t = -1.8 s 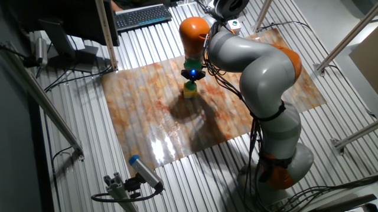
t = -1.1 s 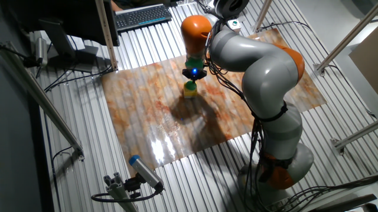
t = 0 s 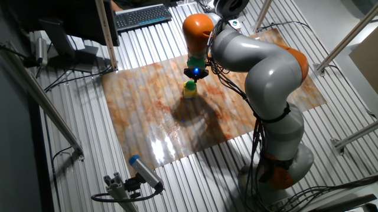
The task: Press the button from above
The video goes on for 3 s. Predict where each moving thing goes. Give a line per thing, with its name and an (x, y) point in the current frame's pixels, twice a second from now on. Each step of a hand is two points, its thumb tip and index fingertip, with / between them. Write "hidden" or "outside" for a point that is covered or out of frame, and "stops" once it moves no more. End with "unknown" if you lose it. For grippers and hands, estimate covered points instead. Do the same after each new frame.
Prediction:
human hand: outside outside outside outside outside (150, 1)/(148, 5) (158, 3)/(159, 9)

